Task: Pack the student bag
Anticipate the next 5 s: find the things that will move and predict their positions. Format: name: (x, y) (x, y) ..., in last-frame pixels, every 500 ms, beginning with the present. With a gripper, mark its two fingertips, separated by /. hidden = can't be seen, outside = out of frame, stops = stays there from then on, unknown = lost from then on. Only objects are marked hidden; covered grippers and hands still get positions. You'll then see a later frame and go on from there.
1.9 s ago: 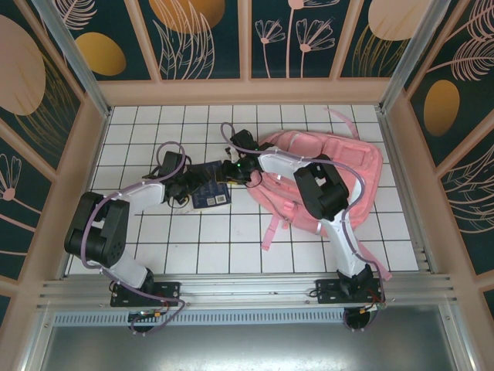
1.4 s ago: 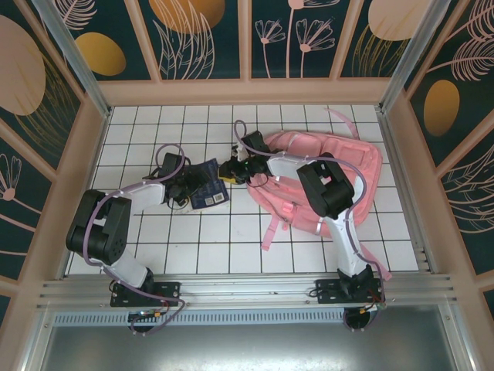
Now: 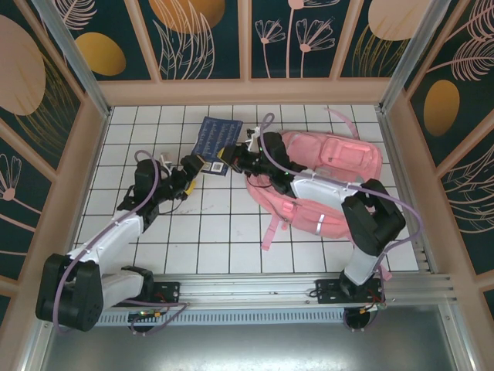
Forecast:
robot's left gripper: (195, 181)/(204, 162) (198, 166)/(199, 152) (197, 152)/(197, 151) (202, 151)/(202, 149) (206, 154)/(206, 150) (211, 156)/(211, 151) (213, 156)/(213, 155) (200, 156)/(201, 154) (196, 149)/(197, 148) (198, 156)/(199, 155) (198, 156)/(200, 155)
robot's right gripper: (220, 155)/(221, 156) (218, 149)/(219, 150) (219, 151)/(220, 153) (231, 137)/(233, 141) (232, 145)/(232, 146) (234, 143)/(234, 144) (234, 143)/(235, 144) (242, 146)/(247, 153) (287, 131)/(295, 136) (282, 151)/(288, 156) (280, 156)/(281, 156)

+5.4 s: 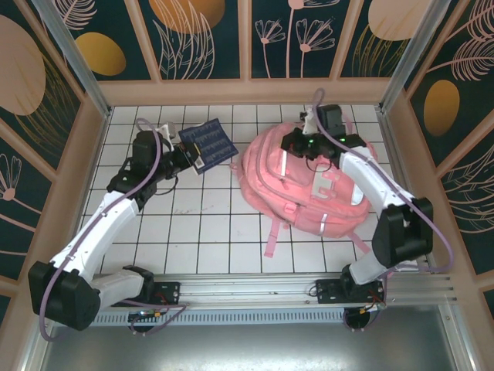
dark blue book: (208, 146) (215, 146) (230, 172) (251, 168) hidden hidden hidden hidden hidden hidden hidden
pink backpack: (308, 179) (295, 176) (294, 172) (292, 171) (289, 170) (284, 172) (284, 172) (281, 173) (270, 179) (267, 178) (271, 172)
robot's left gripper: (195, 150)/(196, 149) (203, 148)/(204, 147) (215, 173)/(216, 172) (237, 170)/(238, 169) (272, 175)/(272, 174) (298, 183)/(301, 180) (280, 184)/(291, 176) (260, 176)/(271, 169) (203, 172)/(225, 165) (192, 177)/(217, 170) (179, 183)/(205, 172)
robot's right gripper: (280, 145)/(281, 145) (289, 142)/(290, 142) (290, 134)/(290, 134) (286, 129)/(286, 129) (280, 130)/(280, 130) (272, 134)/(272, 134) (277, 133)/(277, 134) (279, 135)/(279, 135) (271, 142)/(271, 142) (256, 139)/(256, 139) (263, 132)/(263, 132)

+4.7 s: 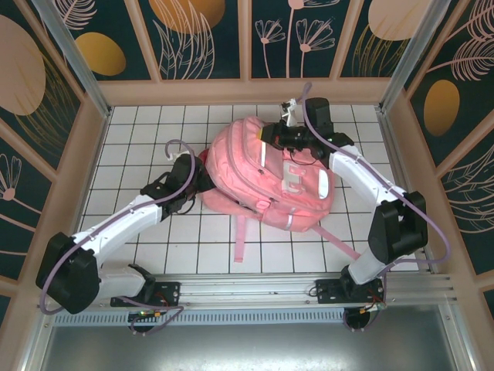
robot's left gripper: (190, 180)/(215, 171) (176, 185)/(201, 173) (202, 189)/(223, 186) (207, 201)/(228, 199) (207, 203)/(228, 201) (207, 204)/(228, 202) (213, 208)/(231, 207) (227, 218)/(240, 220) (233, 212)/(243, 214) (233, 214)/(241, 216) (236, 207)/(241, 208)
robot's right gripper: (259, 136)/(259, 136) (261, 128)/(265, 130) (272, 139)/(281, 140) (262, 179)/(270, 180) (259, 173)/(267, 179) (258, 172)/(266, 178) (256, 168)/(256, 168) (256, 165)/(256, 165) stops

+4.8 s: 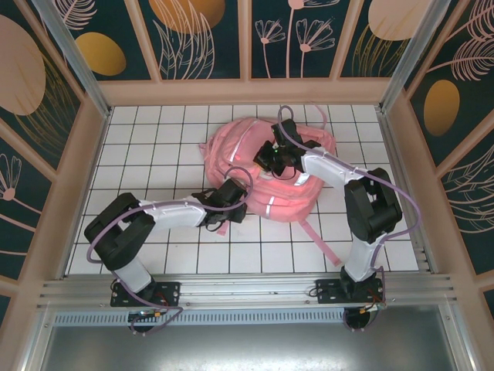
pink backpack: (270, 168) (270, 168) (270, 168) (270, 168) (271, 168) (270, 168) (270, 168) (269, 162) (267, 156) stops
robot's left gripper: (234, 208)/(242, 210) (238, 207)/(239, 207) (234, 206)/(235, 206) (228, 204)/(228, 204) (221, 199)/(222, 199) (222, 201)/(223, 201) (229, 205)/(229, 205) (250, 209)/(251, 209) (262, 206)/(262, 206) (264, 204)/(265, 205) (266, 204)/(266, 204)
robot's right gripper: (256, 162)/(256, 162) (256, 162)/(256, 162) (258, 164)/(258, 164) (258, 164)/(258, 165) (259, 164)/(259, 164) (266, 159)/(276, 159) (266, 225)/(266, 225) (300, 198)/(300, 198) (283, 191)/(291, 202) (276, 195)/(279, 206) (275, 193)/(277, 200)

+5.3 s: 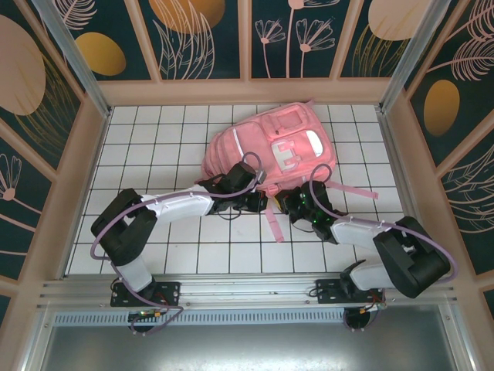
robot's left gripper: (266, 204)/(266, 204) (262, 203)/(262, 203) (255, 203)/(255, 203) (243, 199)/(244, 199) (238, 201)/(238, 201) (242, 202)/(242, 202) (248, 200)/(249, 200) (249, 201)/(250, 201) (249, 201)/(250, 201) (247, 200)/(248, 201) (246, 199)/(246, 199)
robot's right gripper: (275, 196)/(275, 197) (277, 196)/(277, 196) (280, 195)/(280, 195) (288, 194)/(288, 194) (298, 189)/(298, 190) (291, 170)/(293, 172) (278, 175)/(283, 183) (267, 186)/(271, 196) (261, 189)/(262, 191) (267, 189)/(267, 189) (277, 191)/(277, 191)

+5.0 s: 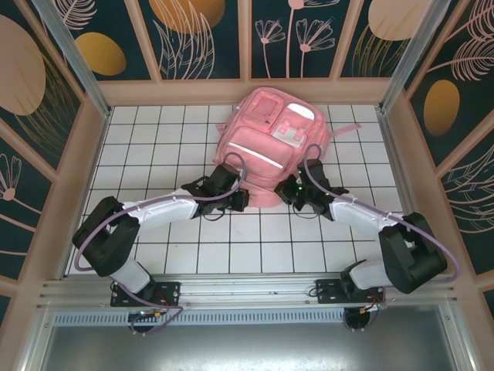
pink backpack: (272, 146) (280, 150) (284, 153) (285, 154) (287, 156) stops
robot's left gripper: (246, 199)/(246, 199) (246, 199)/(246, 199) (253, 201)/(254, 201) (264, 203)/(264, 203) (277, 206)/(278, 207) (279, 208)/(279, 209) (277, 205)/(278, 206) (276, 205)/(277, 205) (274, 208)/(274, 208) (267, 207)/(267, 207) (259, 200)/(259, 200)
robot's right gripper: (277, 191)/(277, 191) (299, 189)/(299, 189) (314, 181)/(320, 189) (288, 193)/(292, 202) (287, 197)/(290, 209) (293, 201)/(293, 202) (302, 200)/(302, 200) stops

